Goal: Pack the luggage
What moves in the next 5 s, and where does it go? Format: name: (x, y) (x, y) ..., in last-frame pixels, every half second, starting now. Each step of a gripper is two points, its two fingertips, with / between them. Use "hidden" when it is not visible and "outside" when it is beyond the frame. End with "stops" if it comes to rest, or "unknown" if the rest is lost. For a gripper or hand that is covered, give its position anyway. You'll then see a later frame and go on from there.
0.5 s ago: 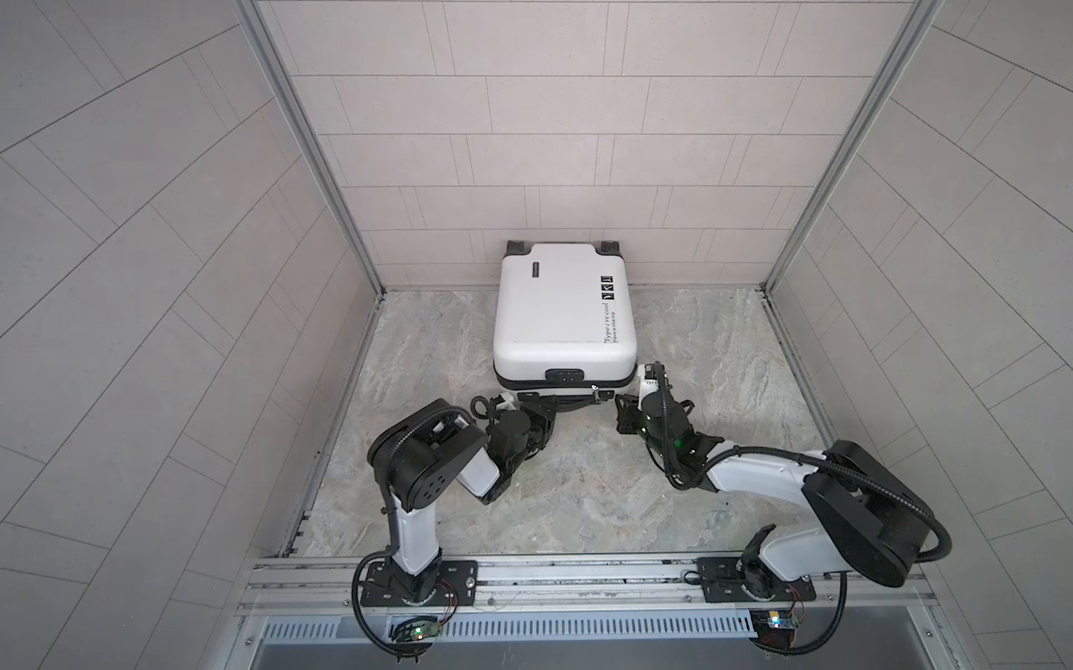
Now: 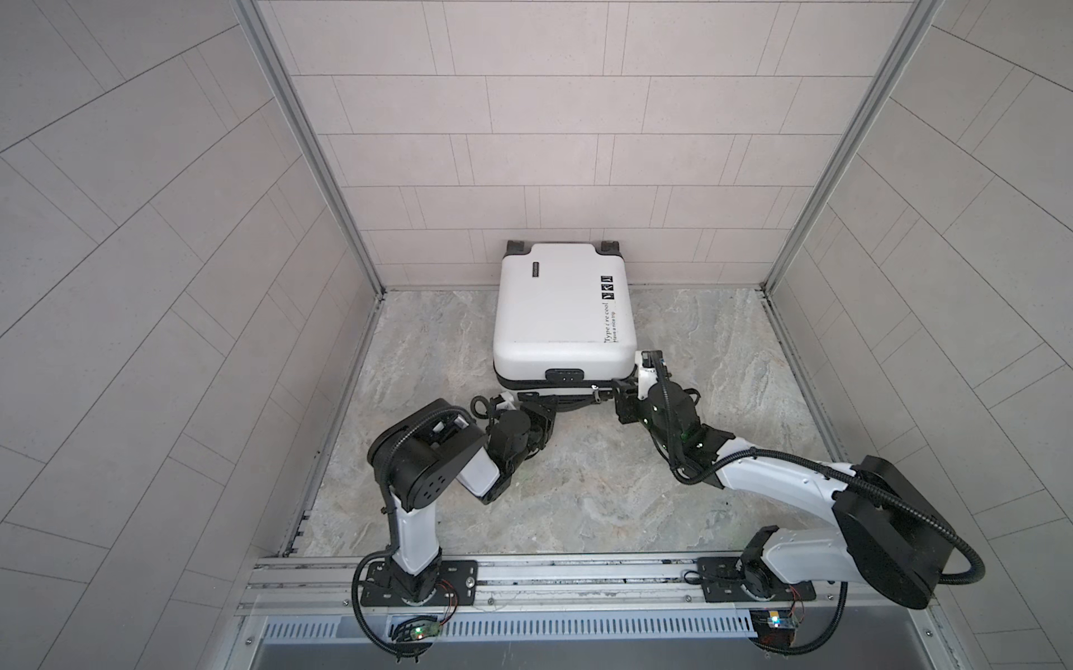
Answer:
right gripper: (610, 389)/(620, 385) (603, 391)/(613, 388) (595, 393)/(606, 391) (592, 392)/(602, 390) (588, 390)/(597, 390) (590, 390)/(595, 390) (595, 392)/(600, 390) (609, 392)/(614, 390) (621, 391)/(626, 389) (630, 386)/(634, 383) (632, 378)/(636, 374)

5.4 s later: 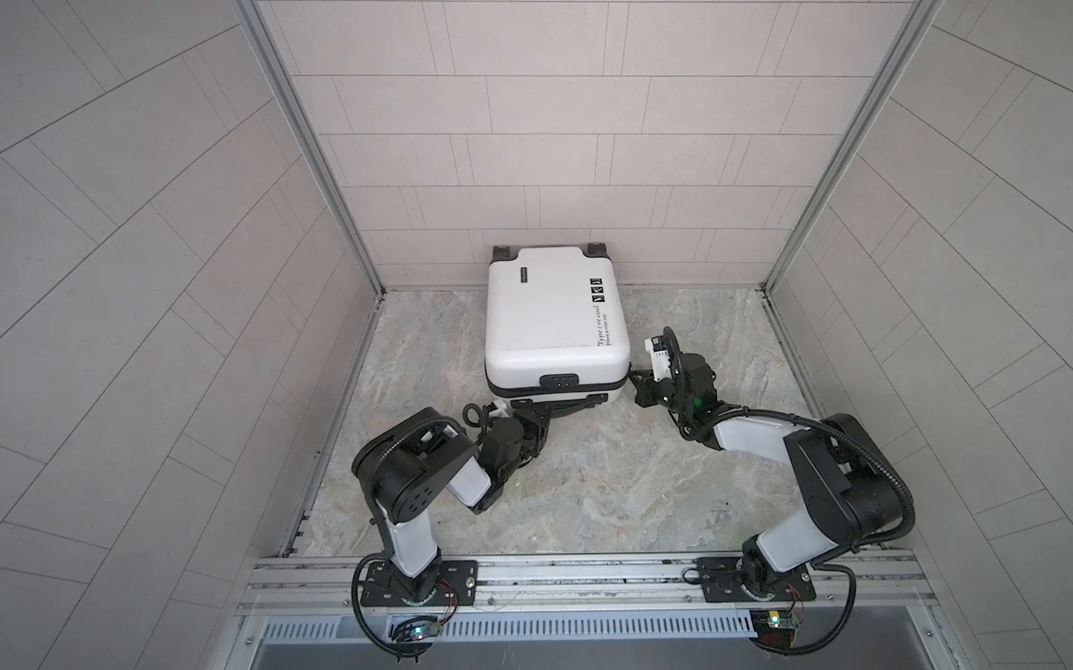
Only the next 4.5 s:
white hard-shell suitcase: (557, 327) (555, 328) (587, 342) (601, 348) stops
left gripper: (540, 407)/(548, 415) (538, 409)/(547, 417) (565, 423)/(573, 432) (589, 428)/(602, 438) (591, 383)/(610, 372) (495, 315)/(518, 308) (450, 347)/(480, 353) (426, 375)/(460, 380) (418, 375)/(455, 373) (418, 374)/(454, 370)
right gripper: (627, 374)/(630, 370) (647, 372)/(655, 368) (663, 360)/(669, 355) (671, 346)/(676, 341) (692, 343)/(698, 314) (707, 335)/(719, 306) (720, 391)/(728, 373) (708, 403)/(715, 385) (693, 390)/(700, 372) (691, 391)/(697, 373)

